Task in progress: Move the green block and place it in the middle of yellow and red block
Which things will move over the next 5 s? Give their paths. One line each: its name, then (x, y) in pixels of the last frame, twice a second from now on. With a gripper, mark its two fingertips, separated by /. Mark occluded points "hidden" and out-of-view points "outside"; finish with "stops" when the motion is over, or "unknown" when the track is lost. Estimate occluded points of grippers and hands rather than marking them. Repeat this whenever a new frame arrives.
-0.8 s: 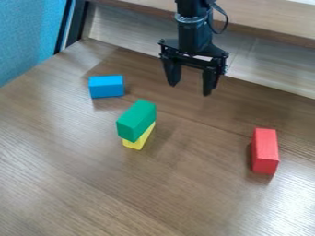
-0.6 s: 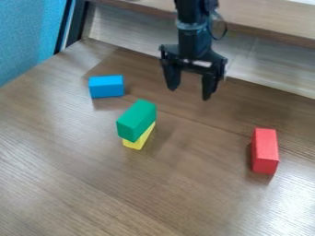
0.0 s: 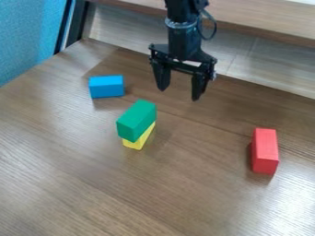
green block: (137, 121) (137, 121) (137, 121) (137, 121) (135, 120) (129, 118) (155, 106) (186, 99) (195, 121) (199, 134) (197, 142)
black robot gripper: (162, 91)/(194, 101) (144, 83)/(178, 94) (128, 96)/(162, 107) (112, 109)/(146, 120) (108, 118)/(142, 128) (109, 127)/(137, 134) (139, 115)/(164, 123) (170, 108)/(196, 116) (180, 130)/(205, 139) (183, 143)/(208, 152) (181, 150)/(205, 160)

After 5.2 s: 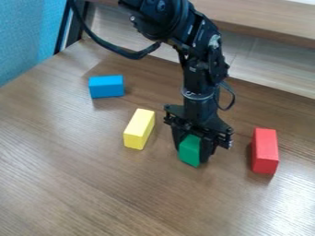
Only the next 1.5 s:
black robot gripper: (179, 152)/(203, 163) (176, 147)/(206, 158) (170, 117)/(203, 126) (164, 86)/(200, 95)

